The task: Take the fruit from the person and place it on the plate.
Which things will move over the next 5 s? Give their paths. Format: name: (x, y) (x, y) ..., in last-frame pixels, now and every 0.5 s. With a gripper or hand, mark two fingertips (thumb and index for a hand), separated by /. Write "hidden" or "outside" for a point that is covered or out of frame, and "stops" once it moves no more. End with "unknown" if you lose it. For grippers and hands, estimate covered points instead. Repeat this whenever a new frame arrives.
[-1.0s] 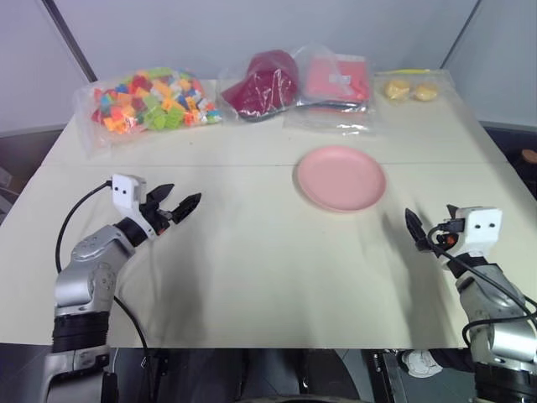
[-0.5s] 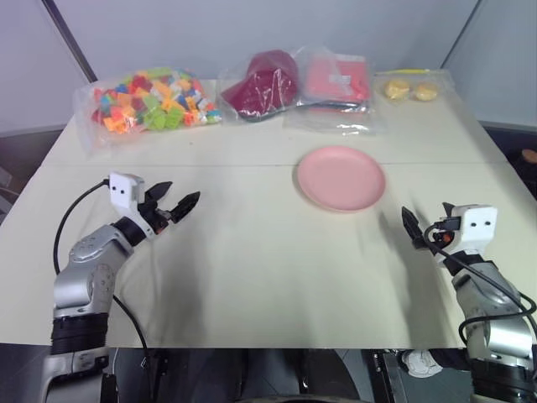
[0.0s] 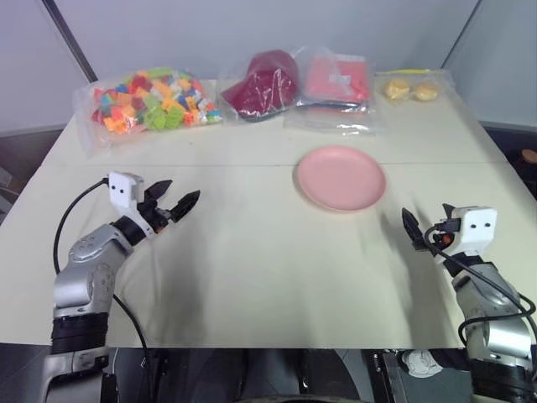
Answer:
orange fruit: hidden hidden (429, 122) (284, 131) (279, 132) (286, 133) (286, 135) (285, 137) (298, 141) (336, 160) (343, 182)
left gripper: (173, 180)/(201, 190) (173, 180)/(201, 190) (172, 179)/(200, 190) (171, 179)/(200, 190) (175, 162)/(201, 180) (184, 162)/(209, 178) (218, 147)/(243, 163) (253, 132)/(278, 148) (287, 125)/(312, 144) (329, 143)/(352, 165) (333, 137)/(358, 160)
right gripper: (402, 207)/(442, 203) (402, 206)/(442, 202) (401, 207)/(441, 203) (399, 207)/(439, 202) (377, 202)/(410, 193) (348, 202)/(376, 180) (349, 203)/(378, 182) (351, 204)/(381, 184) stops
person's hand: outside outside (439, 107)/(407, 130) (279, 109)/(281, 143) (274, 109)/(278, 144) (280, 109)/(284, 145) (281, 108)/(286, 144) (281, 108)/(288, 143) (349, 115)/(350, 134) outside outside

